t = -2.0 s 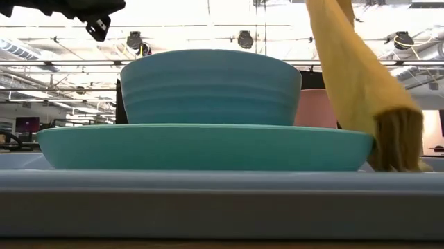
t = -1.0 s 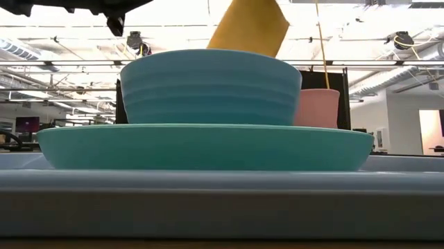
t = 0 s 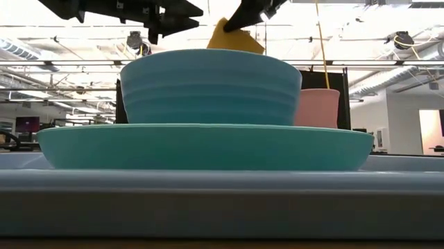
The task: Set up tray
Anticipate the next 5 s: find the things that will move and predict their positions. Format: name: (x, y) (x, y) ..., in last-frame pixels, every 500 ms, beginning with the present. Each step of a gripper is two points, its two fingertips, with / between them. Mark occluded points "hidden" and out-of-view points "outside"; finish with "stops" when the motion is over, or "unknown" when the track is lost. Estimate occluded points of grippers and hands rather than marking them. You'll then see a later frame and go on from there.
yellow cloth napkin: (223, 77) (214, 74) (209, 70) (206, 69) (204, 68) (202, 68) (190, 69) (164, 73) (132, 73) (96, 61) (76, 66)
robot's left gripper: (199, 22)/(203, 11) (203, 30)/(207, 19) (203, 26)/(207, 16) (202, 30)/(207, 21) (203, 28)/(205, 25) (204, 25)/(204, 25) (196, 29)/(196, 29) (178, 34)/(178, 34) (152, 23)/(152, 23) (127, 5)/(127, 4) (106, 0)/outside
robot's right gripper: (224, 32)/(224, 32) (217, 28)/(217, 28) (213, 23)/(213, 23) (207, 21)/(207, 21) (206, 19)/(206, 19) (204, 16)/(205, 17) (209, 17)/(213, 18) (214, 20)/(220, 19) (217, 18)/(221, 17) (220, 23)/(224, 22) (220, 23)/(224, 22)

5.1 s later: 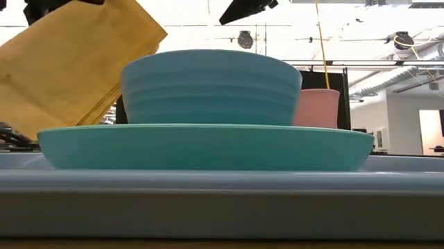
yellow cloth napkin: (73, 68) (61, 69) (43, 61) (42, 65) (31, 55) (37, 62) (39, 70) (42, 79) (46, 93) (44, 109) (40, 119)
robot's left gripper: (104, 3)/(104, 2) outside outside outside outside outside outside (43, 8)/(43, 5) (47, 29)/(47, 26) (58, 64)/(57, 55) (45, 87)/(44, 85)

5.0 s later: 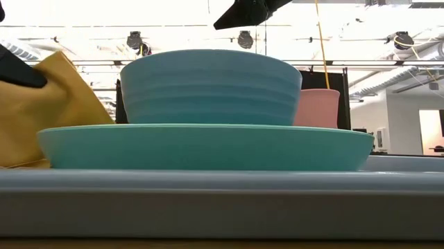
yellow cloth napkin: (40, 119) (38, 122) (35, 124) (31, 130) (25, 140) (22, 148) (24, 151) (27, 151) (29, 153) stops
robot's left gripper: (45, 87)/(44, 85) (43, 75)/(42, 73) (44, 90)/(43, 89) (44, 115)/(41, 113) (31, 135)/(28, 136) (17, 147)/(14, 149) (43, 145)/(42, 147) (63, 143)/(62, 145) (72, 139)/(72, 142) (91, 112)/(93, 111) (71, 124)/(71, 124)

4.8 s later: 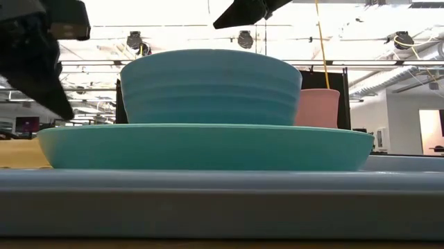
teal plate: (205, 147) (205, 147) (205, 147) (205, 147) (205, 147) (205, 147) (221, 148) stops
blue ribbed bowl: (211, 100) (211, 100) (211, 100) (211, 100) (211, 100) (211, 100) (223, 100) stops
blue-grey tray: (222, 194) (222, 194) (222, 194) (222, 194) (222, 194) (222, 194) (232, 196) stops
robot's left gripper: (73, 122)/(73, 120) (61, 145)/(61, 145) (60, 168)/(60, 168) (91, 161)/(91, 161) (77, 145)/(77, 145) (33, 168)/(33, 168) (38, 181)/(38, 181) (59, 155)/(59, 155) (83, 154)/(83, 154) (91, 169)/(91, 169) (89, 165)/(89, 165)

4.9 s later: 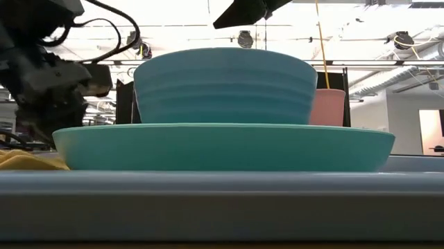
robot's left gripper: (91, 168)/(91, 168) (87, 167)/(87, 167) (100, 157)/(100, 157) (130, 100)/(130, 99) (139, 40)/(140, 40) (144, 12)/(144, 12) (144, 10)/(145, 9) (144, 15)/(145, 14) (145, 23)/(147, 22) (146, 30)/(147, 29) (145, 31)/(147, 30)
robot's right gripper: (214, 27)/(219, 25) (214, 27)/(219, 25) (214, 27)/(219, 25) (216, 29)/(221, 27) (243, 31)/(250, 25) (260, 28)/(267, 26) (272, 66)/(278, 66) (287, 104)/(293, 105) (299, 123)/(305, 125) (326, 131)/(332, 131) (358, 150)/(366, 149)

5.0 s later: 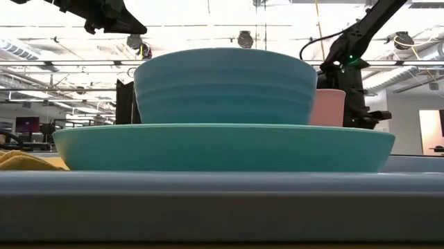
thin pink utensil: hidden hidden hidden hidden hidden hidden hidden (250, 32) (246, 20) (240, 7) (231, 3)
robot's left gripper: (145, 31)/(147, 30) (145, 31)/(147, 30) (145, 31)/(147, 30) (145, 31)/(147, 30) (145, 31)/(147, 30) (145, 33)/(147, 32) (151, 26)/(153, 25) (159, 6)/(159, 4) (174, 11)/(174, 12) (191, 19)/(193, 21) (208, 20)/(210, 22)
robot's right gripper: (358, 150)/(366, 149) (360, 158)/(368, 158) (360, 161)/(368, 161) (360, 162)/(361, 162) (359, 161)/(359, 161) (330, 137)/(330, 137) (287, 106)/(287, 106) (249, 41)/(249, 41) (250, 3)/(250, 3) outside outside

